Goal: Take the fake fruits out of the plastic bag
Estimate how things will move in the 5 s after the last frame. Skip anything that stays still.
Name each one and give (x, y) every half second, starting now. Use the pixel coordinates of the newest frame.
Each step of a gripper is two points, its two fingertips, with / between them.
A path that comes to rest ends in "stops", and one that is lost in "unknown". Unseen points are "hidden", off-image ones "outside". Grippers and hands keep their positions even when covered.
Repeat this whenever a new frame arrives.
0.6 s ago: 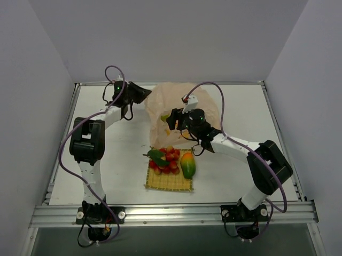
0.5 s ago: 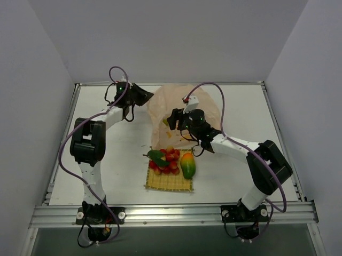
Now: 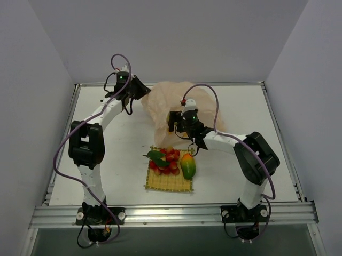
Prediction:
green pear: (172, 118) hidden hidden (173, 125) (169, 160) (168, 180) (170, 180) (172, 179) stops
robot's left gripper: (151, 89)/(151, 89) (150, 92)/(150, 92) (145, 94)/(145, 94) (146, 93)/(147, 91) (136, 85)/(147, 77) (115, 93)/(129, 88) (106, 132)/(124, 132) (106, 143)/(124, 145) (108, 143)/(125, 147) (105, 136)/(122, 142) unknown
robot's right gripper: (169, 122)/(182, 121) (165, 114)/(180, 114) (170, 119)/(181, 118) (172, 128)/(182, 126) (166, 178)/(174, 169) (166, 188)/(174, 180) (168, 187)/(177, 180) (167, 182)/(180, 171) (182, 155)/(182, 155) (224, 147)/(236, 141) unknown

